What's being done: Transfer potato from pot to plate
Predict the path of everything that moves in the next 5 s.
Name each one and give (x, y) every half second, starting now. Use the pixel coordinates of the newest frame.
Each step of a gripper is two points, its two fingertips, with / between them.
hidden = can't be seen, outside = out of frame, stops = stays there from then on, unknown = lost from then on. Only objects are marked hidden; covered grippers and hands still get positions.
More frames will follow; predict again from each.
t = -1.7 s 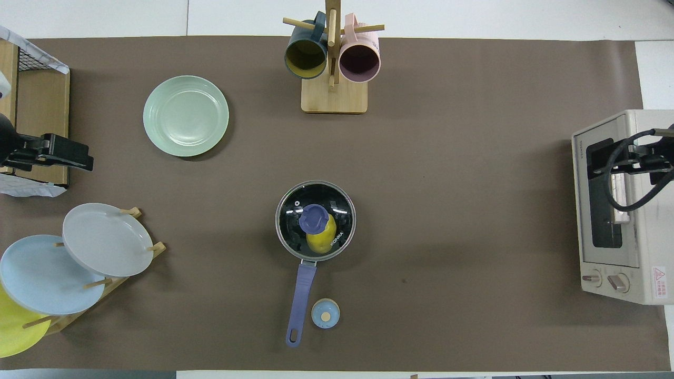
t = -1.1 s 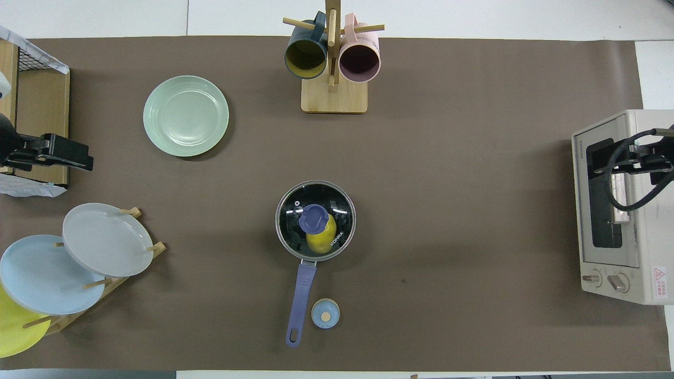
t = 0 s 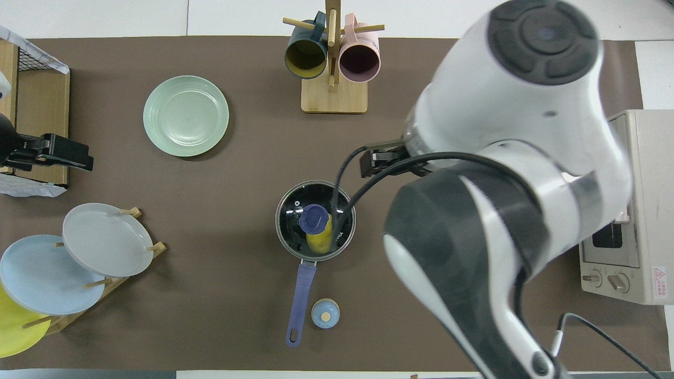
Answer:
glass lid with blue knob: (315, 220) hidden (315, 220) (315, 220) (315, 220) (315, 220) (315, 220) (315, 219) hidden (401, 162) (479, 169)
robot's left gripper: (86, 162)/(29, 163) (86, 163)/(29, 163) (86, 163)/(29, 163) (86, 163)/(29, 163) (86, 163)/(29, 163) (86, 163)/(29, 163) (87, 163)/(30, 163) (87, 163)/(29, 164) (87, 164)/(30, 164) (127, 158)/(71, 157) (258, 189)/(207, 188)
robot's right gripper: (428, 168)/(374, 174) (332, 191)/(285, 197) (329, 200)/(286, 206) (326, 215)/(285, 222) (327, 217)/(291, 225) (326, 213)/(291, 222) (325, 213)/(297, 220) (325, 212)/(297, 220) (334, 198)/(305, 206) (417, 155)/(387, 163) (527, 154)/(499, 160)

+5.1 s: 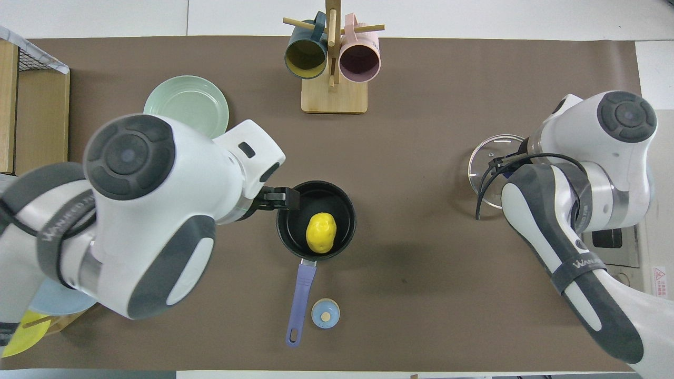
glass lid with blue knob: (506, 172) (502, 196) stops
yellow potato: (321, 233) (321, 233) (321, 233) (321, 233) (321, 233) (319, 231) (293, 209) (227, 158) (175, 128) (177, 119) (181, 123)
robot's left gripper: (283, 201)/(234, 200) (326, 221)/(285, 221) (330, 221)/(291, 221) (338, 225)/(301, 227) (335, 227)/(306, 228) (332, 226)/(306, 228) (317, 209)/(289, 213) (242, 143)/(211, 150) (178, 109)/(151, 113) (191, 110)/(167, 113) (195, 116)/(168, 118)
robot's right gripper: (521, 164)/(494, 170) (516, 189)/(490, 194) (521, 193)/(495, 198) (562, 169)/(517, 177) (607, 175)/(553, 176) (636, 179)/(581, 176) (635, 171)/(577, 170) (639, 170)/(581, 170) (643, 170)/(586, 169) stops

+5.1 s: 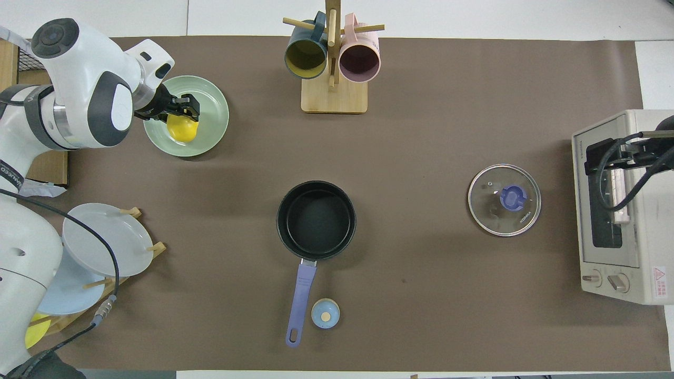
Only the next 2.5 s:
robot's left gripper: (196, 115)/(164, 118) (176, 99)/(137, 103) (102, 105)/(52, 112) (93, 156)/(38, 161) (81, 159)/(21, 161) (80, 167)/(20, 169)

